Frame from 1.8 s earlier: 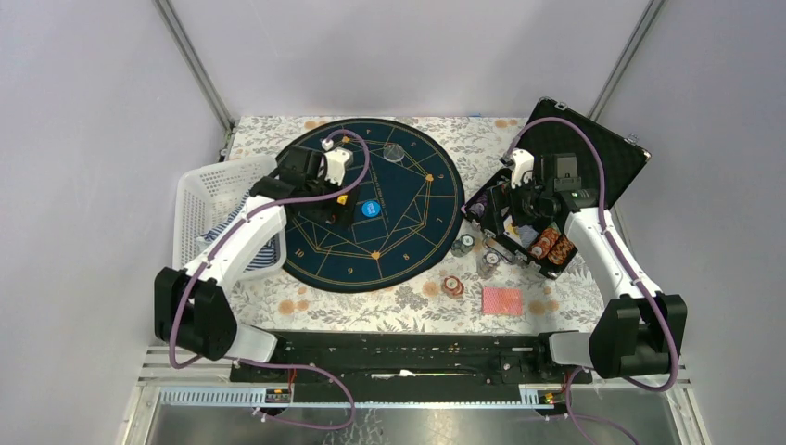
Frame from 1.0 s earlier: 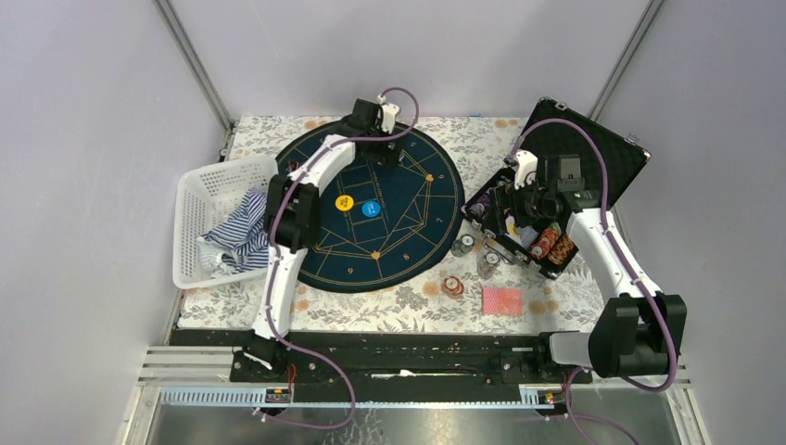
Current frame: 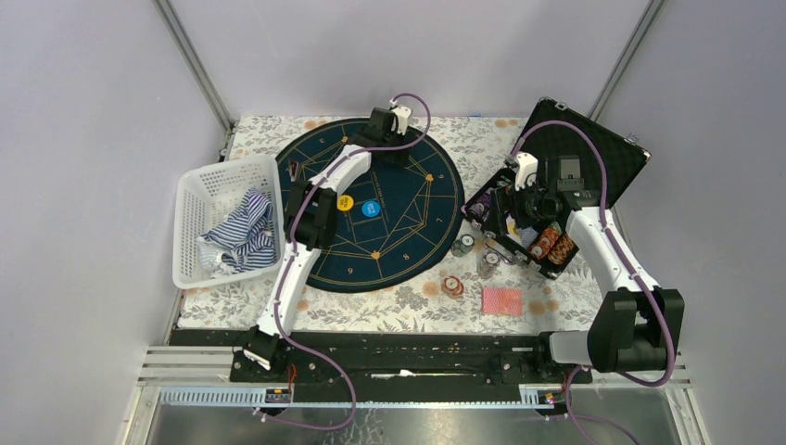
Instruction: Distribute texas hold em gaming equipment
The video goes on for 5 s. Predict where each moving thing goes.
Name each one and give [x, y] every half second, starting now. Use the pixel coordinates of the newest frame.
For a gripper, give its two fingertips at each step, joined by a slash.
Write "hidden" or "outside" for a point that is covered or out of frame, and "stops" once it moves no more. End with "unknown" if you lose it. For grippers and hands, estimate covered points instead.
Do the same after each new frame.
blue round button: [371, 209] [371, 209] [371, 209] [371, 209] hidden hidden hidden hidden [414, 210] hidden [410, 209]
left gripper: [386, 162]/[404, 166] [384, 161]/[404, 165] [383, 160]/[403, 163] [375, 161]/[396, 165] [357, 194]/[376, 199] [359, 215]/[373, 221] [371, 215]/[382, 221] [387, 214]/[397, 220] [404, 213]/[412, 219] [406, 214]/[418, 222] [369, 192]/[388, 200]

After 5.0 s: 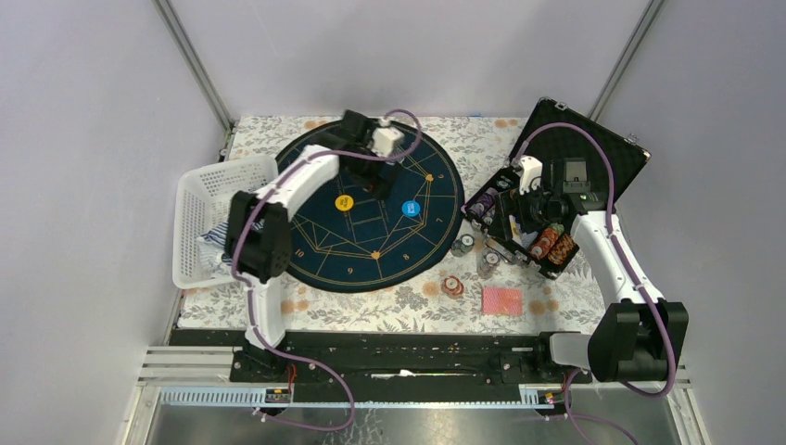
yellow round button: [344, 203] [344, 203] [344, 203] [345, 204] [334, 211] [316, 222] [297, 232] [295, 239] [303, 242] stops
white plastic basket: [228, 221] [228, 221] [228, 221] [228, 221] [224, 223] [218, 225] [211, 228] stops
blue and white striped cloth: [239, 235] [239, 235] [239, 235] [239, 235] [236, 237] [229, 242] [223, 246] stops
left gripper: [365, 189]/[384, 198] [344, 201]/[364, 208] [337, 206]/[353, 213] [339, 207]/[352, 213] [329, 213]/[341, 218] [309, 223]/[322, 228] [289, 234]/[303, 238] [287, 240]/[301, 244] [296, 242]/[310, 248] [298, 243]/[315, 251] [297, 242]/[318, 251]

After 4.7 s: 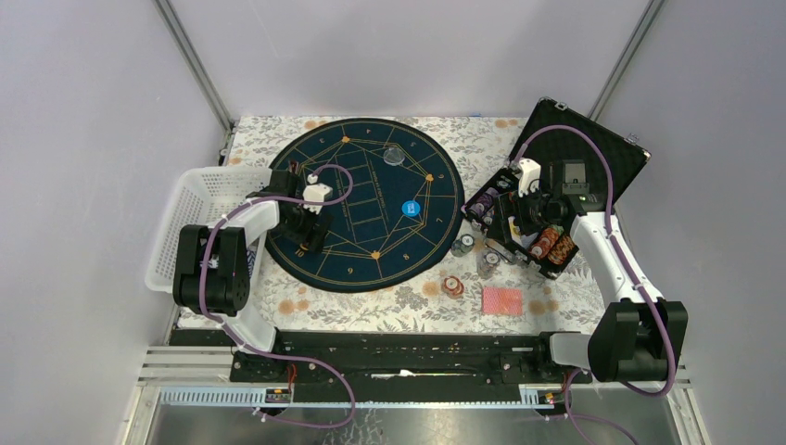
left gripper: [297, 243]/[318, 252] [297, 242]/[317, 250] [296, 240]/[317, 247] [298, 232]/[320, 237] [299, 224]/[324, 227] [300, 218]/[326, 218] [297, 217]/[323, 216] stops
right gripper: [501, 209]/[501, 237] [501, 209]/[501, 237] [501, 209]/[501, 237] [489, 222]/[497, 248] [478, 236]/[492, 258] [468, 250]/[487, 270] [465, 267]/[473, 289] [463, 284]/[460, 308] [464, 284]/[460, 309] [464, 286]/[462, 304] [462, 286]/[460, 300]

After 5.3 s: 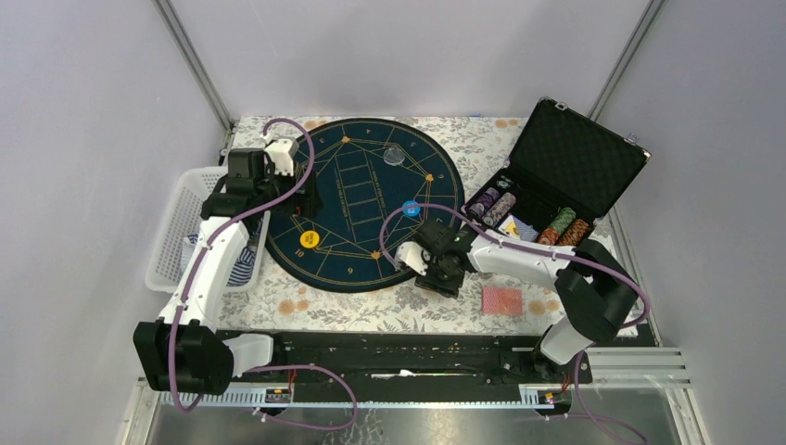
red poker chip: hidden hidden hidden hidden hidden hidden [348, 207] [348, 207] hidden hidden [398, 140]
left gripper: [293, 215]/[319, 213] [275, 210]/[300, 204] [267, 210]/[292, 204] stops
right gripper: [458, 284]/[456, 296] [412, 221]/[406, 230] [386, 206]/[380, 214] [382, 211]/[376, 221] [382, 210]/[374, 224] [378, 208]/[371, 224] [354, 192]/[367, 209] [337, 198]/[359, 218] [336, 204]/[353, 219] [341, 198]/[352, 210] [391, 138]/[397, 152]

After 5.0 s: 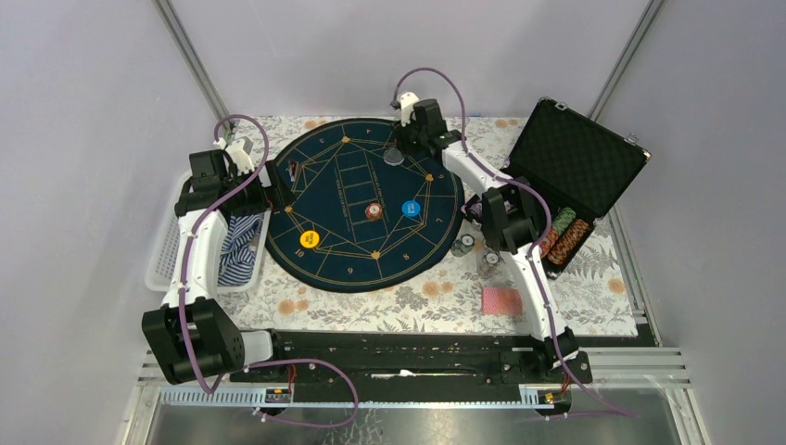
right gripper: [395, 133]/[400, 148] [395, 133]/[400, 148] [394, 134]/[400, 148] [393, 134]/[399, 149] [392, 129]/[399, 149] [382, 145]/[394, 169] [361, 195]/[380, 217] [360, 199]/[378, 218] [363, 201]/[378, 216] [396, 193]/[408, 206] [425, 194]/[436, 206]

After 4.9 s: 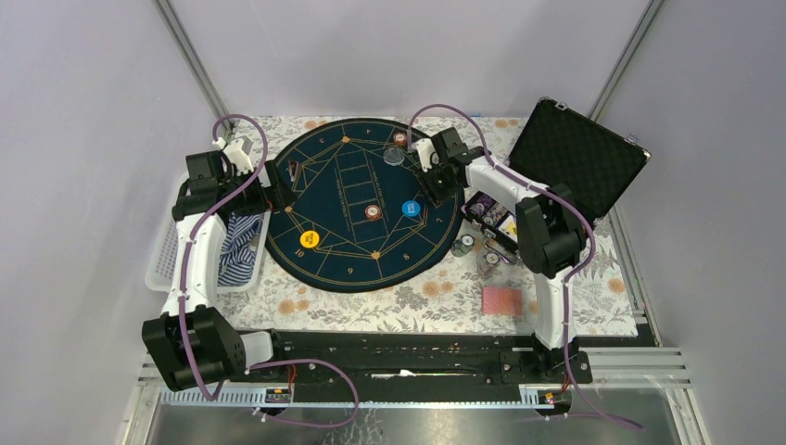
left gripper: [265, 211]/[291, 205] [265, 211]/[291, 205] [272, 205]/[298, 200] [314, 191]/[339, 195] [361, 208]/[380, 217] [367, 214]/[380, 221] [365, 214]/[375, 221] [326, 214]/[337, 220] [299, 230]/[309, 236] [278, 241]/[290, 250] [277, 243]/[294, 255]
right gripper: [426, 194]/[436, 205] [422, 195]/[435, 210] [425, 181]/[440, 201] [467, 155]/[471, 186] [505, 177]/[505, 208] stops

